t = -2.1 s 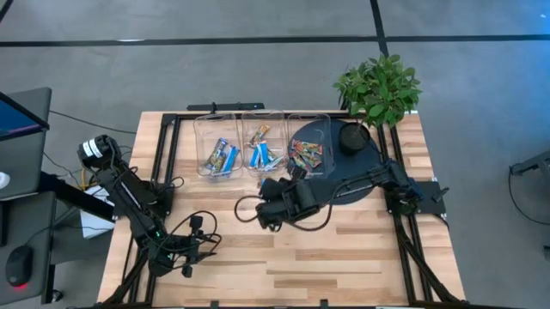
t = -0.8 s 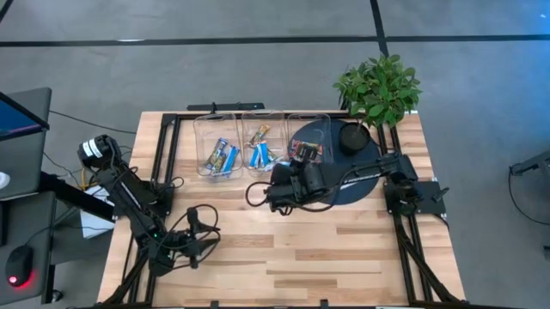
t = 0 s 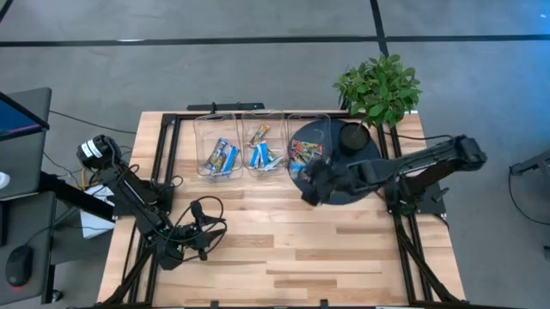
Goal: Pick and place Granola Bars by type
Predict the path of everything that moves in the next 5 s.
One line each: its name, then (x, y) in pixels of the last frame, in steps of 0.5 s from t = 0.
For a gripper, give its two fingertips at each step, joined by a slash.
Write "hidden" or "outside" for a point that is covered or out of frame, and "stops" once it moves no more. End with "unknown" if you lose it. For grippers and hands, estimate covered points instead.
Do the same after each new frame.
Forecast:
blue granola bar: (300, 170) (305, 146) (300, 142) stops
robot's left gripper: (225, 221)/(226, 230) (227, 217)/(229, 225) (228, 218)/(229, 227) (227, 217)/(229, 225) (221, 196)/(226, 203) (255, 207)/(255, 215) (232, 164)/(232, 173) (194, 164)/(194, 174) (203, 173)/(202, 181) (212, 185)/(210, 193) (212, 192)/(210, 200)
robot's right gripper: (300, 173)/(301, 171) (308, 145)/(309, 144) (303, 144)/(306, 143) (302, 143)/(310, 138) (300, 162)/(306, 151) (300, 181)/(304, 168) (317, 180)/(318, 166) (335, 182)/(336, 169) (336, 185)/(335, 173) (339, 190)/(338, 178) (340, 180)/(341, 168)

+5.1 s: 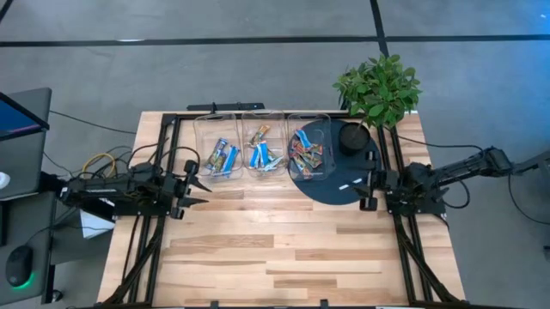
robot's left gripper: (212, 192)/(210, 201) (212, 189)/(210, 197) (212, 189)/(210, 198) (214, 190)/(212, 199) (215, 187)/(213, 195) (216, 182)/(215, 190) stops
robot's right gripper: (343, 181)/(344, 169) (354, 184)/(355, 172) (351, 192)/(350, 180) (347, 190)/(345, 178) stops

